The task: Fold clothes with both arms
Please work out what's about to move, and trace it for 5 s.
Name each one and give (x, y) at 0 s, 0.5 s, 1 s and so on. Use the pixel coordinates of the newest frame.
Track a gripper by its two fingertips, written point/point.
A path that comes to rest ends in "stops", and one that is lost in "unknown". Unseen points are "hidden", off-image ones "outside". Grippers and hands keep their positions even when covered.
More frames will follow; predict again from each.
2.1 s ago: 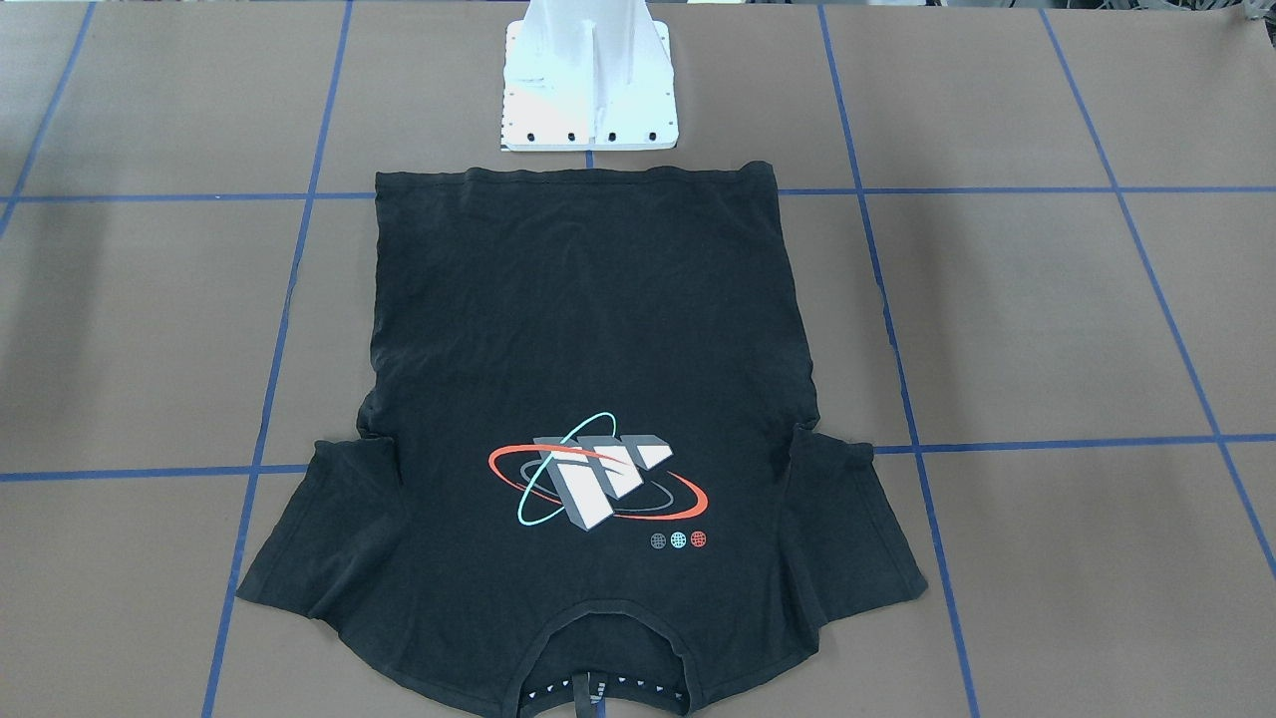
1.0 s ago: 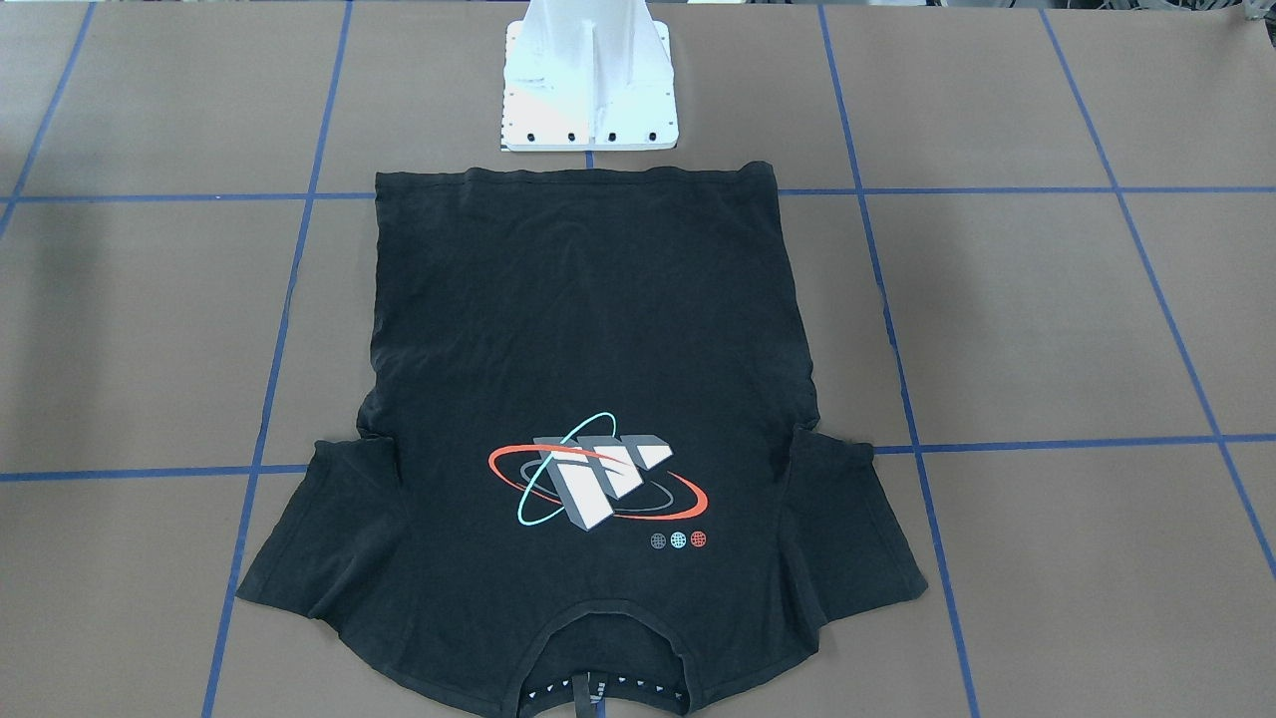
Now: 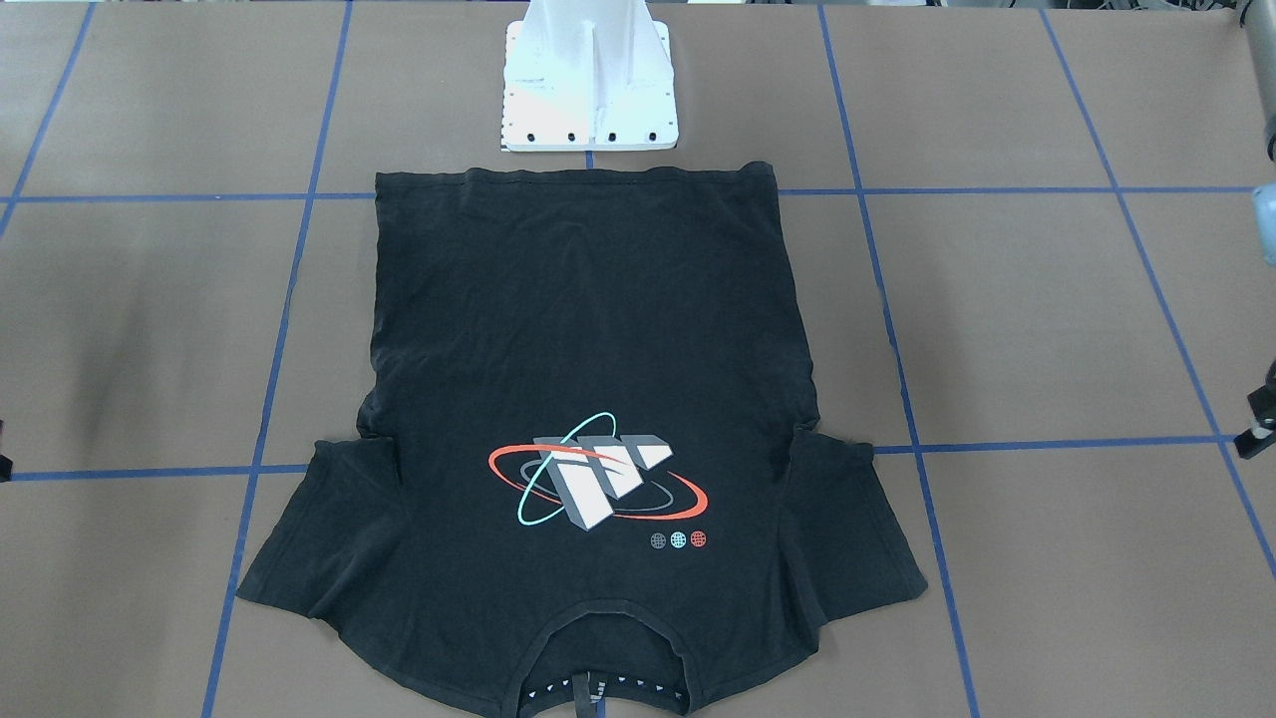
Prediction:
robot's left gripper: outside/(1242, 450) (1244, 522)/(1161, 496) (1184, 570)/(1101, 552) (1168, 579)/(1088, 563) stops
robot's right gripper: outside (130, 521)/(41, 550) (222, 545)/(137, 573) (257, 561)/(178, 590) (272, 570)/(207, 593) (268, 575)/(215, 594) (268, 575)/(225, 591) (271, 575)/(229, 590) (269, 576)/(231, 589) (254, 583)/(252, 584) (269, 581)/(267, 582)

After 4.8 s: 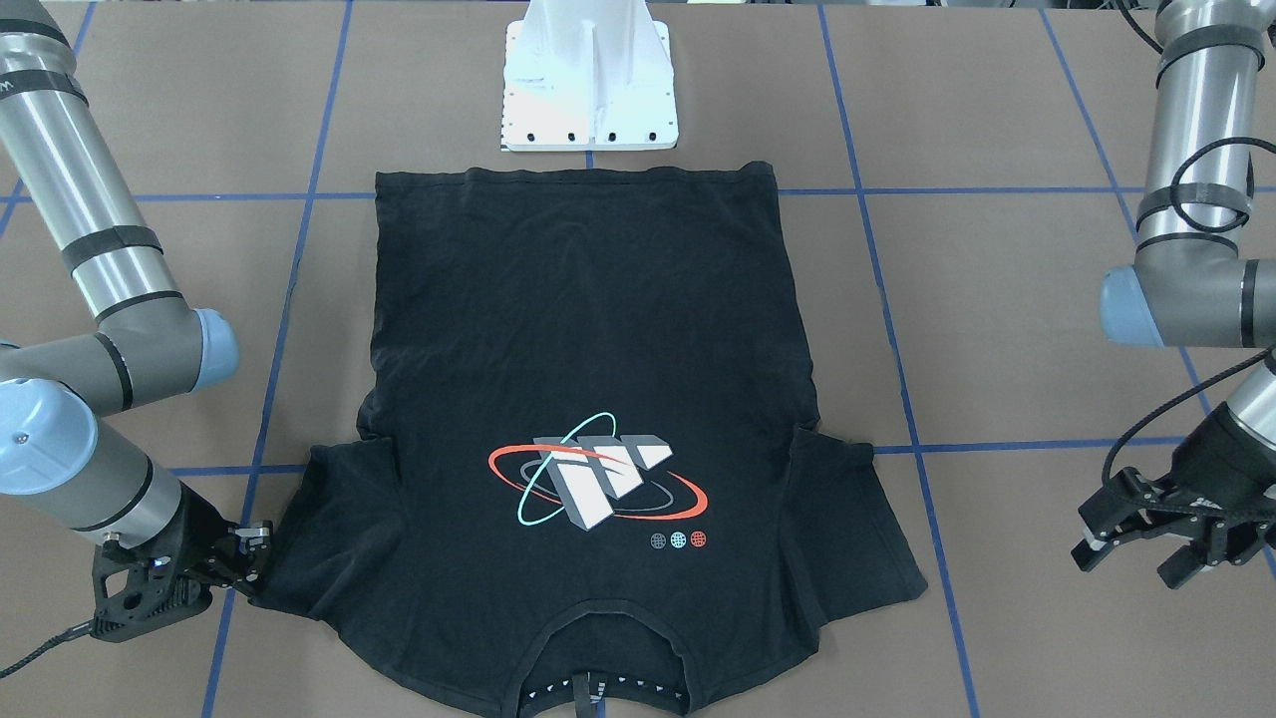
robot's left gripper: (1160, 581)/(1079, 564) (1160, 581)/(1080, 564) (1162, 580)/(1082, 563) (1163, 578)/(1083, 562) (1162, 579)/(1083, 562) (1135, 579)/(1057, 564) (1004, 574)/(931, 565) (963, 586)/(898, 580) (947, 587)/(891, 582) (936, 588)/(887, 584) (931, 589)/(890, 586)
robot's right gripper: (259, 585)/(258, 585) (296, 559)/(295, 560) (415, 502)/(414, 502) (488, 539)/(487, 539) (493, 562)/(483, 564) (561, 523)/(484, 536) (587, 475)/(505, 485) (580, 459)/(497, 466) stops

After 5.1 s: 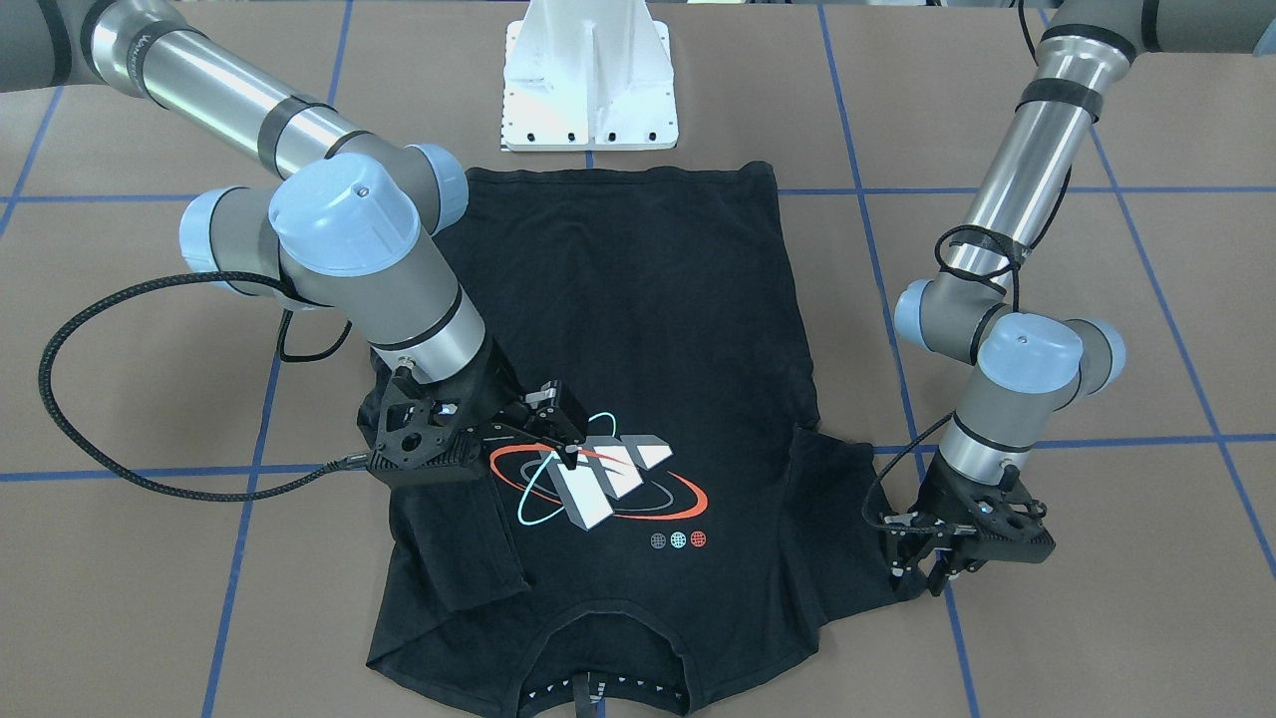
robot's left gripper: (930, 590)/(891, 587) (916, 590)/(901, 589) (900, 588)/(899, 588) (866, 548)/(864, 548) (789, 525)/(787, 525) (727, 566)/(726, 566) (715, 578)/(713, 578) (703, 573)/(698, 573) (743, 557)/(679, 557) (820, 490)/(755, 485) (881, 348)/(821, 339)
robot's right gripper: (571, 461)/(488, 468) (569, 462)/(487, 469) (567, 462)/(485, 469) (567, 461)/(485, 468) (561, 463)/(479, 469) (554, 462)/(473, 469) (542, 462)/(461, 470) (532, 464)/(451, 472) (517, 456)/(437, 464) (439, 392)/(366, 401) (385, 306)/(319, 313)

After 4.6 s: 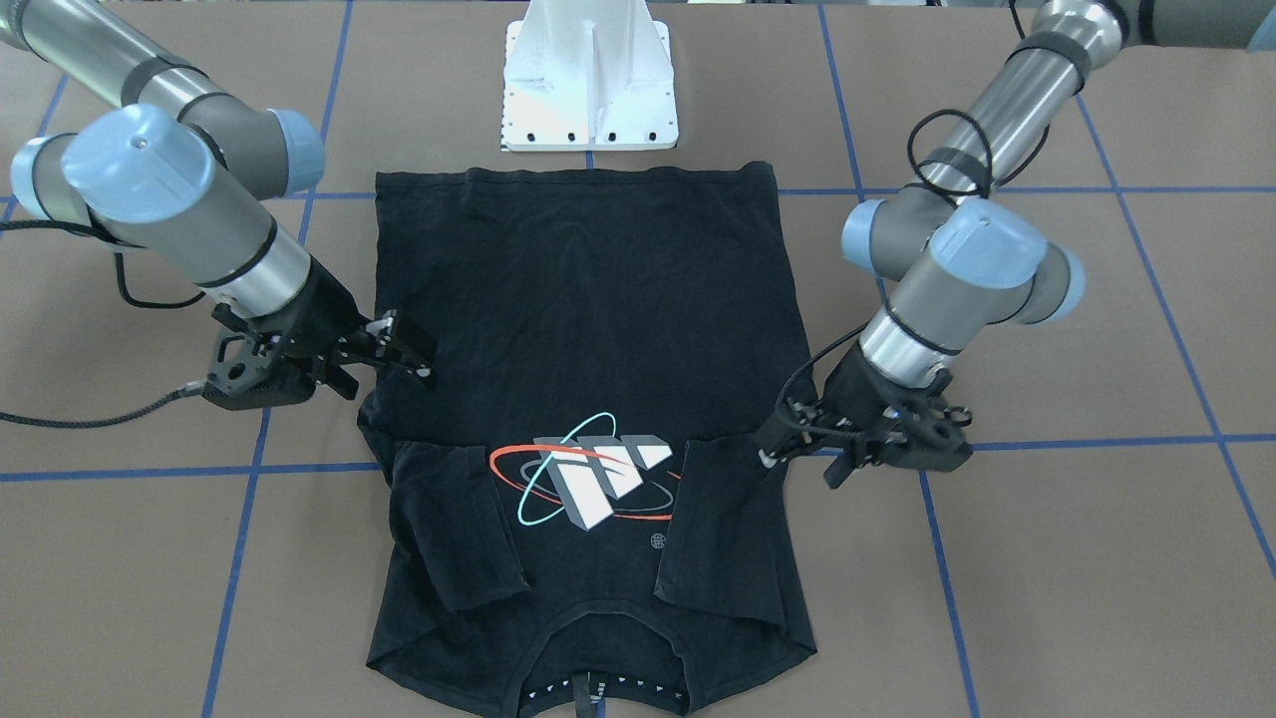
robot's left gripper: (839, 458)/(777, 452) (900, 309)/(842, 298) (928, 246)/(876, 227) (925, 244)/(873, 223) (924, 244)/(872, 222) (924, 244)/(872, 222) (924, 244)/(872, 222) (924, 244)/(872, 222) (924, 244)/(872, 222) (919, 242)/(867, 220) (870, 219)/(820, 205)
robot's right gripper: (419, 369)/(348, 377) (387, 283)/(322, 290) (409, 204)/(349, 211) (410, 176)/(352, 183) (415, 175)/(357, 183) (416, 175)/(365, 181) (413, 176)/(370, 181) (409, 176)/(376, 180) (395, 177)/(392, 177) (402, 169)/(400, 169) (426, 160)/(424, 160)

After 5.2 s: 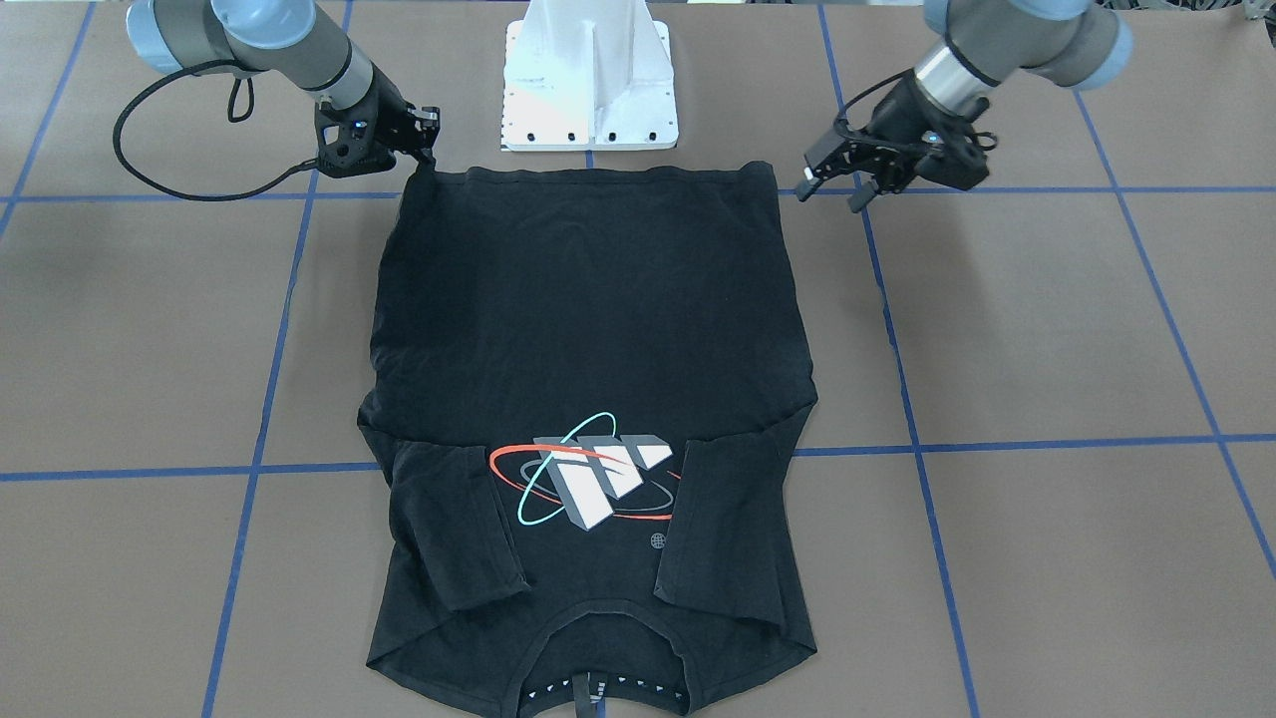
black T-shirt: (588, 437) (588, 437) (588, 437) (588, 437) (588, 437) (588, 437) (588, 436) (588, 429) (585, 381) (580, 315) (579, 315)
robot's left gripper: (839, 208)/(791, 197) (800, 192)/(753, 188) (787, 188)/(739, 188) (773, 183)/(727, 182) (769, 180)/(725, 179) (763, 179)/(727, 179) (743, 179)/(741, 179) (736, 154)/(734, 153) (736, 112)/(734, 112) (744, 49)/(741, 48) (760, 78)/(758, 77)
robot's right gripper: (429, 158)/(427, 158) (433, 151)/(431, 151) (439, 148)/(437, 149) (437, 149)/(436, 149) (433, 148)/(431, 148) (432, 147)/(431, 148) (432, 147)/(430, 148) (424, 138)/(422, 139) (377, 76)/(376, 76) (339, 45)/(337, 46) (353, 87)/(352, 87)

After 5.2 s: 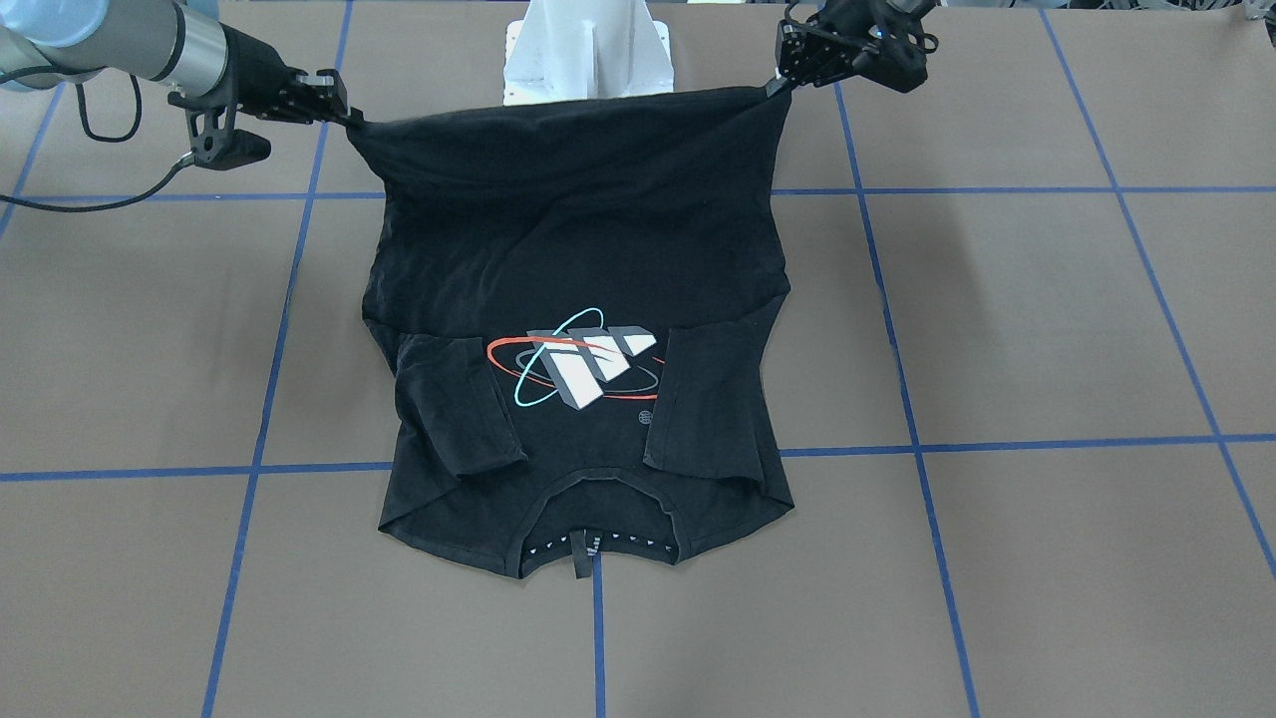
black T-shirt: (580, 325) (581, 349) (583, 373) (584, 397) (583, 405) (582, 412) stops
robot's left gripper: (769, 100)/(767, 99) (772, 186)/(769, 185) (816, 255)/(813, 255) (806, 335)/(803, 335) (838, 394)/(835, 394) (832, 418)/(829, 418) (822, 421)/(819, 422) (835, 434)/(833, 434) (835, 436)/(832, 436) (828, 430)/(825, 430) (855, 434)/(832, 438)
robot's right gripper: (361, 119)/(359, 119) (355, 189)/(353, 190) (345, 249)/(344, 250) (350, 335)/(349, 336) (332, 416)/(330, 416) (334, 455)/(332, 454) (333, 465)/(331, 465) (321, 479)/(319, 479) (320, 483)/(318, 483) (335, 481)/(334, 481) (346, 483)/(323, 478)

